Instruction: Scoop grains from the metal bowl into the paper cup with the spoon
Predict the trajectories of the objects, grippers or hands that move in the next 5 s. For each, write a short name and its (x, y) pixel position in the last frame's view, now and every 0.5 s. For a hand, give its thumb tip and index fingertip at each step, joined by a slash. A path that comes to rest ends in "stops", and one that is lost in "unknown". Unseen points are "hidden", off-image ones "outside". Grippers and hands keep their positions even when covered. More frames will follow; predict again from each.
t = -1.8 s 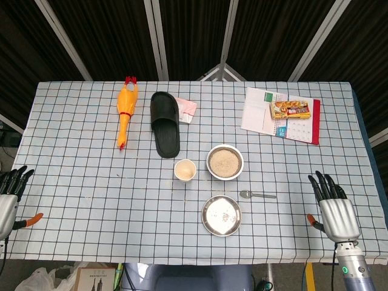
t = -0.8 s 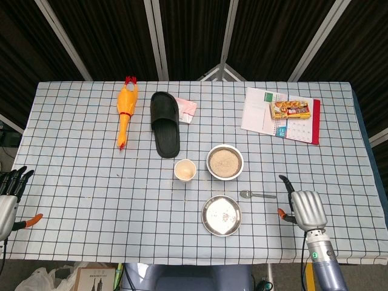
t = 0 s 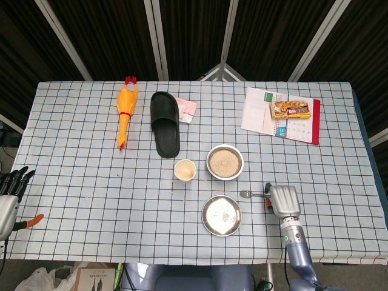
metal spoon: (257, 195) (257, 195) (257, 195) (257, 195) (257, 195) (257, 195) (257, 195) (257, 195) (257, 195) (259, 191) (258, 177)
right robot hand: (267, 199)/(266, 192) (269, 198)/(267, 192) (269, 198)/(267, 191) (268, 199)/(267, 191) (267, 199)/(266, 191) (268, 199)/(267, 192) (268, 199)/(268, 193) (268, 198)/(269, 194) (269, 198)/(269, 194) (270, 194)/(272, 190) (270, 180)/(271, 176)

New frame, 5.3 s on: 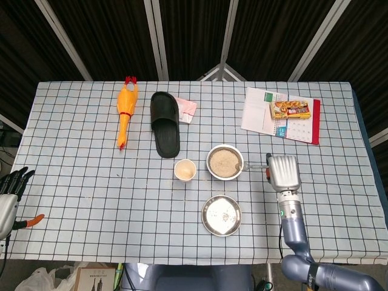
metal spoon: (255, 167) (247, 158) (245, 157) (245, 156) (243, 158) (244, 156) (244, 157) (241, 160) (242, 160) (245, 161) (246, 162)
right robot hand: (267, 169)/(269, 164) (258, 159)/(257, 154) (252, 157)/(250, 152) (251, 156)/(248, 151) (248, 158)/(246, 153) (248, 156)/(246, 152) (249, 157)/(246, 153) (246, 160)/(244, 156) (248, 160)/(246, 156) (254, 162)/(253, 158) (257, 163)/(255, 159)

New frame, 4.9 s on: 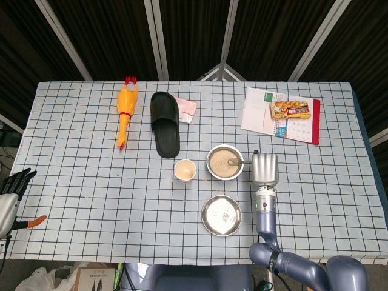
metal spoon: (247, 162) (246, 161) (244, 157) (245, 155) (244, 156) (241, 160) (243, 159) (247, 160) (245, 160) (234, 156) (213, 156)
right robot hand: (257, 164)/(256, 159) (255, 162)/(254, 158) (251, 157)/(249, 152) (249, 154)/(247, 150) (248, 156)/(245, 152) (245, 159)/(242, 156) (249, 159)/(247, 155) (257, 162)/(256, 158) (256, 162)/(255, 158) (245, 157)/(244, 153) (222, 157)/(220, 152)

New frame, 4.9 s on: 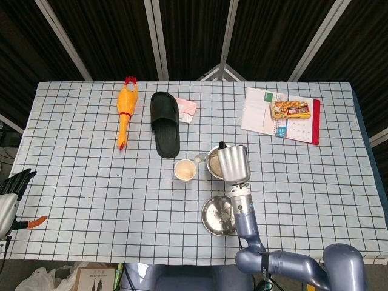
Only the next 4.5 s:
metal spoon: (215, 156) (206, 159) (200, 162) (198, 162) (196, 162) (202, 159) (217, 159) (231, 182) (236, 197) (233, 201)
right robot hand: (224, 156)/(222, 152) (213, 159)/(210, 155) (204, 161)/(201, 158) (200, 161)/(196, 159) (198, 162)/(194, 160) (204, 159)/(200, 157) (221, 159)/(217, 156) (234, 182)/(231, 179) (239, 196)/(236, 193) (242, 204)/(239, 198)

